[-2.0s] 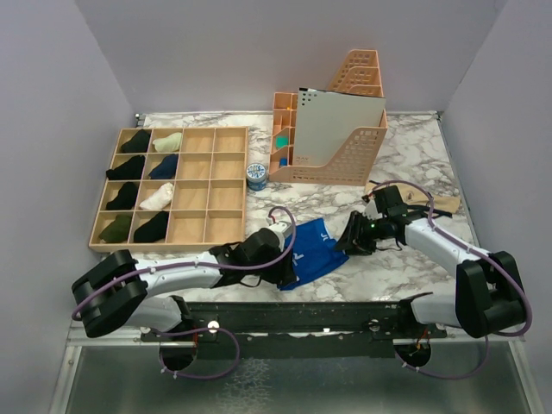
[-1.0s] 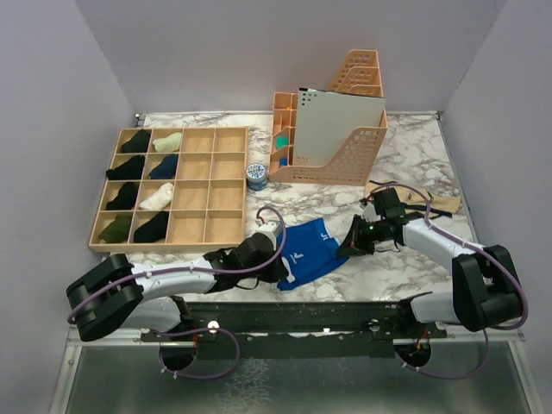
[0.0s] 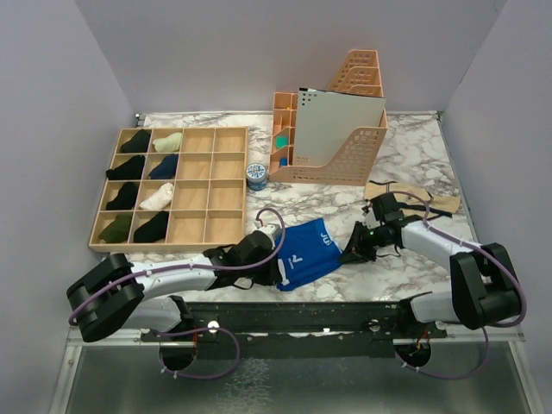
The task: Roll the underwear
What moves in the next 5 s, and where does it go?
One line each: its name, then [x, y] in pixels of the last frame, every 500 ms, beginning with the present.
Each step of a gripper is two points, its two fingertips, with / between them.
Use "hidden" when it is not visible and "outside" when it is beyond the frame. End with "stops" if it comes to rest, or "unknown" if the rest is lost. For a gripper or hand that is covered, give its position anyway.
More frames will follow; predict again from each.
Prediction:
robot's left gripper: [280, 279]/[282, 279] [279, 264]/[288, 267] [294, 260]/[299, 261] [285, 258]/[297, 261] [255, 225]/[281, 229] [262, 229]/[279, 234] [267, 232]/[274, 235] [272, 236]/[272, 236] [274, 241]/[274, 241] [286, 263]/[286, 263] [291, 274]/[291, 274]
robot's right gripper: [339, 260]/[341, 261] [339, 238]/[340, 239] [329, 245]/[330, 246] [329, 236]/[335, 239] [322, 215]/[331, 217] [318, 218]/[327, 218] [317, 220]/[322, 219] [321, 218]/[321, 218] [328, 225]/[328, 225] [333, 230]/[333, 230] [325, 214]/[331, 214]

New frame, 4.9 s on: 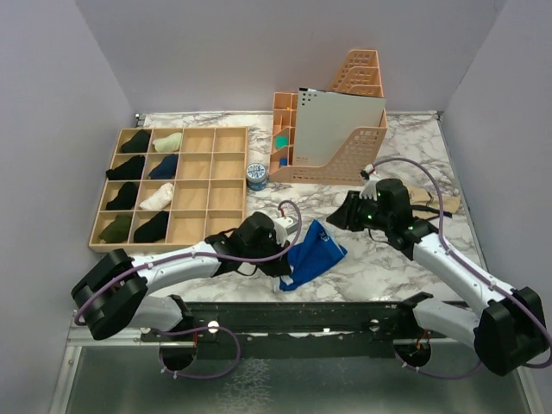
robot's left gripper: [291, 271]/[291, 271] [290, 277]/[290, 277] [291, 277]/[291, 277] [291, 279]/[291, 279] [291, 280]/[291, 280] [290, 280]/[290, 280] [290, 278]/[290, 278] [287, 278]/[287, 278] [285, 286]/[285, 286] [286, 285]/[286, 286] [283, 272]/[289, 277]
robot's right gripper: [327, 219]/[333, 219] [315, 227]/[328, 228] [310, 223]/[322, 226] [306, 225]/[320, 230] [310, 228]/[320, 231] [321, 234]/[322, 235] [328, 241]/[332, 242] [336, 246]/[339, 247] [338, 250]/[341, 251] [337, 252]/[346, 255] [334, 234]/[345, 237]

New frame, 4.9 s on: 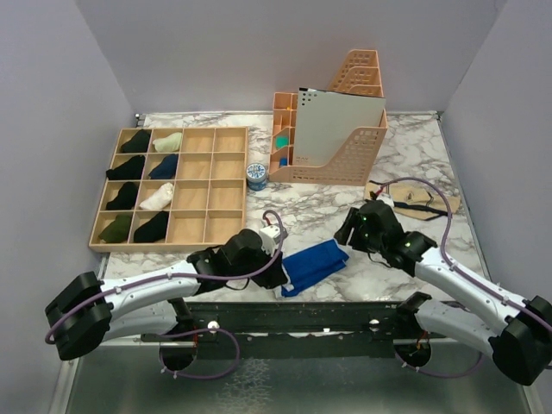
blue underwear with white trim: [311, 267] [311, 268] [311, 269] [313, 269] [315, 268] [313, 262] [310, 254] [308, 253] stops
robot's left gripper: [283, 276]/[288, 280] [302, 260]/[306, 262] [295, 275]/[299, 277] [297, 265]/[302, 268] [300, 296]/[310, 300] [301, 300]/[311, 303] [279, 265]/[290, 267] [275, 244]/[287, 245] [294, 226]/[305, 227] [288, 225]/[303, 227] [281, 268]/[298, 270]
robot's right gripper: [337, 235]/[353, 239] [318, 243]/[322, 243] [324, 249]/[328, 250] [341, 251]/[347, 252] [344, 246]/[362, 249] [332, 237]/[357, 240] [310, 235]/[332, 233] [308, 249]/[327, 249] [302, 268]/[318, 270] [312, 259]/[334, 265] [311, 261]/[332, 266]

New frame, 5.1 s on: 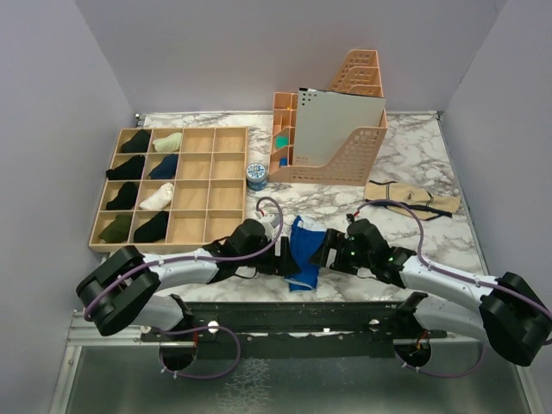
robot's left gripper: [283, 267]/[300, 270] [294, 269]/[299, 269] [296, 275]/[298, 274] [297, 283]/[300, 282] [298, 284]/[302, 284] [294, 288]/[297, 287] [294, 287]/[297, 287] [286, 281]/[302, 280] [272, 284]/[289, 281] [282, 281]/[291, 279] [282, 281]/[283, 281]
robot's right gripper: [309, 260]/[329, 266] [308, 263]/[325, 269] [309, 268]/[325, 275] [310, 284]/[321, 290] [310, 287]/[316, 291] [307, 285]/[315, 291] [308, 288]/[314, 292] [309, 290]/[310, 290] [304, 284]/[304, 285] [302, 283]/[302, 283] [300, 281]/[303, 283]

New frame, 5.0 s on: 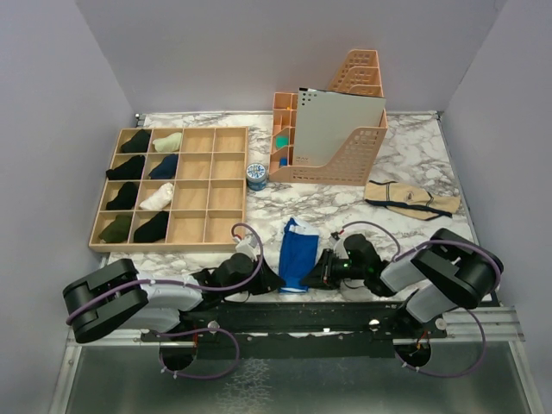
blue underwear with white trim: [298, 255] [293, 251] [288, 246] [288, 245] [288, 246] [289, 248] [291, 252] [293, 253] stops
robot's left gripper: [282, 281]/[284, 281] [275, 268]/[275, 268] [269, 266]/[269, 266] [268, 264]/[268, 264] [268, 264]/[268, 264] [267, 263]/[267, 263] [258, 264]/[264, 262] [249, 261]/[261, 258] [252, 267]/[264, 265] [258, 270]/[274, 263] [263, 272]/[276, 256]
robot's right gripper: [301, 282]/[302, 283] [301, 267]/[311, 262] [296, 262]/[300, 243] [292, 285]/[288, 269] [282, 281]/[279, 270] [281, 278]/[281, 277] [283, 283]/[283, 282] [288, 282]/[288, 282] stops

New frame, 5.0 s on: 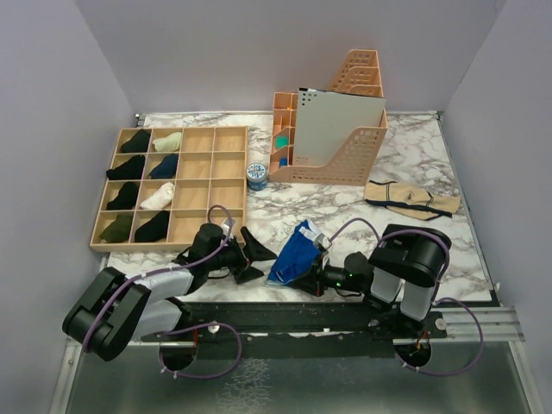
robot's left gripper: [263, 272]/[276, 256] [271, 276]/[284, 258] [273, 274]/[285, 257] [265, 279]/[278, 261] [267, 279]/[280, 260] [272, 274]/[280, 264] [272, 274]/[282, 262] [276, 278]/[285, 270] [273, 278]/[279, 272] [274, 276]/[275, 275] [272, 273]/[273, 272]
robot's right gripper: [292, 283]/[292, 282] [291, 279]/[291, 278] [288, 278]/[289, 277] [289, 281]/[289, 280] [289, 282]/[289, 281] [289, 282]/[289, 282] [289, 282]/[289, 282] [288, 282]/[288, 281] [288, 283]/[288, 281] [287, 285]/[289, 276] [290, 267]/[304, 245]

